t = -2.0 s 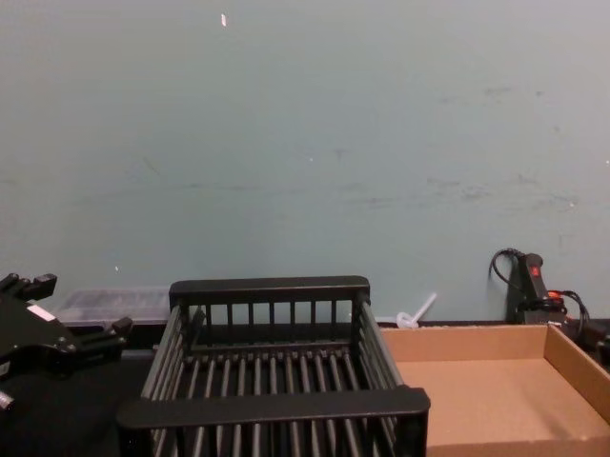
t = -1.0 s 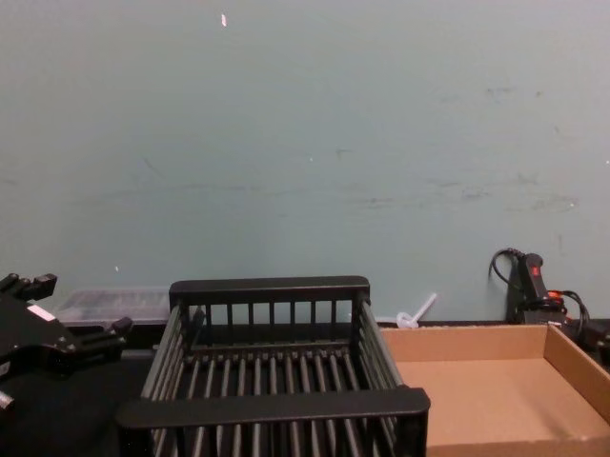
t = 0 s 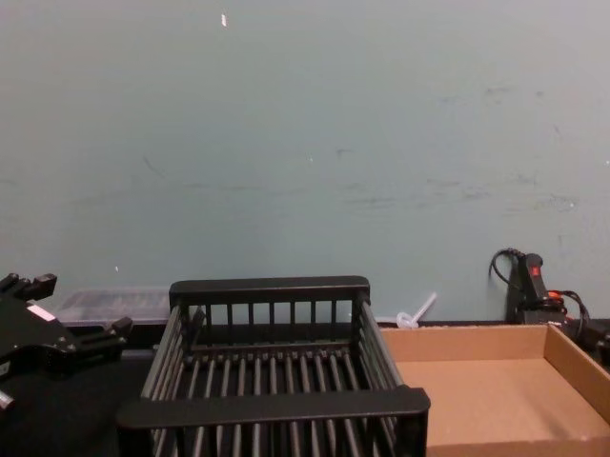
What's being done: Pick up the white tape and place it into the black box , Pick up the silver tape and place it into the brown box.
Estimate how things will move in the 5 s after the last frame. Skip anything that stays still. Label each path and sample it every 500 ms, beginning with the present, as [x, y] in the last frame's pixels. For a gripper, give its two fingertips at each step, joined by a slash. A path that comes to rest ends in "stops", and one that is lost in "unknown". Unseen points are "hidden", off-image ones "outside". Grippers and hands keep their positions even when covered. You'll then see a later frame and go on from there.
robot's right gripper: [592, 322]/outside [586, 315]/outside [578, 318]/outside [574, 372]/outside [589, 443]/outside outside outside outside outside outside outside

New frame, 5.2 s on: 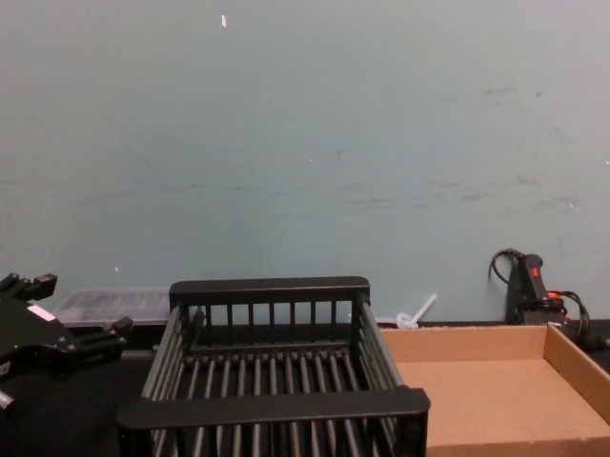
silver tape roll: hidden hidden hidden [581, 434] [556, 388] [531, 342] [511, 334] [511, 360] [523, 384] stops
robot's right gripper: outside outside outside [597, 402]/[608, 397] [569, 320]/[580, 316] [541, 291]/[551, 287] [520, 309]/[530, 306] [514, 314]/[524, 311] [502, 316]/[534, 306] [490, 320]/[547, 303] [489, 320]/[547, 302]

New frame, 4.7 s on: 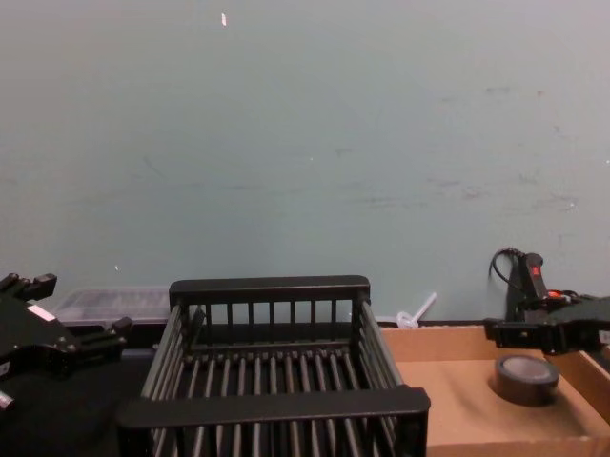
robot's right gripper: [489, 320]/[547, 303] [489, 315]/[547, 298] [495, 303]/[553, 283] [505, 370]/[566, 338] outside/[528, 414] outside/[458, 443] outside outside outside outside outside

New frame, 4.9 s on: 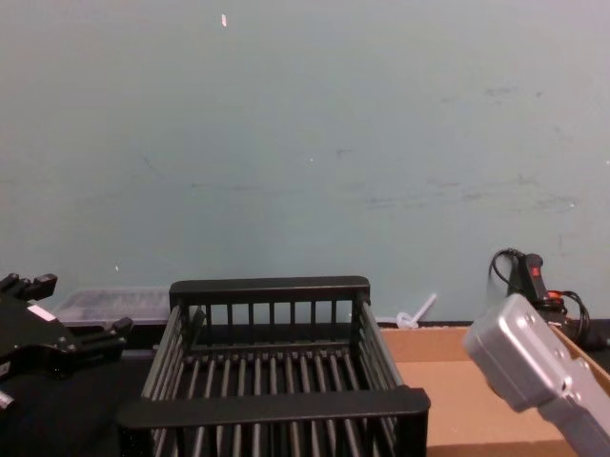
white tape roll: hidden hidden hidden hidden hidden hidden [334, 444] [343, 372] [333, 321] [314, 298] [298, 314]
robot's right gripper: outside outside outside outside outside outside [352, 406]/[358, 399] [360, 323]/[366, 318] [355, 274]/[361, 269] [335, 259]/[341, 256] [318, 277]/[324, 274]

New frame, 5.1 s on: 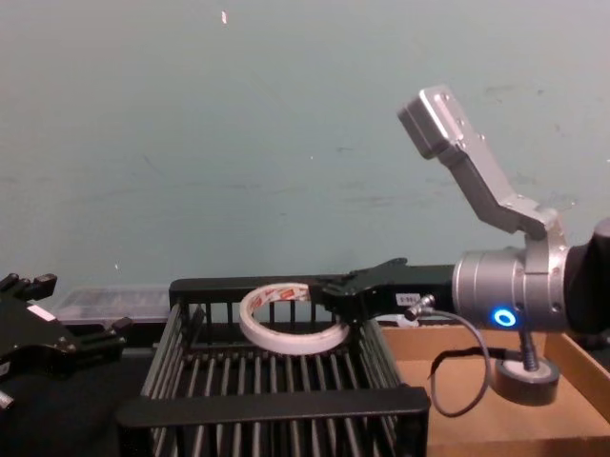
white tape roll: [295, 319] [295, 362] [295, 405] stops
robot's right gripper: [315, 283]/[321, 279] [314, 287]/[321, 284] [299, 292]/[327, 278] [289, 297]/[338, 272] [289, 297]/[339, 271] [320, 254]/[371, 231] [426, 230]/[484, 209] [516, 268]/[582, 246] [535, 321]/[603, 301] stops

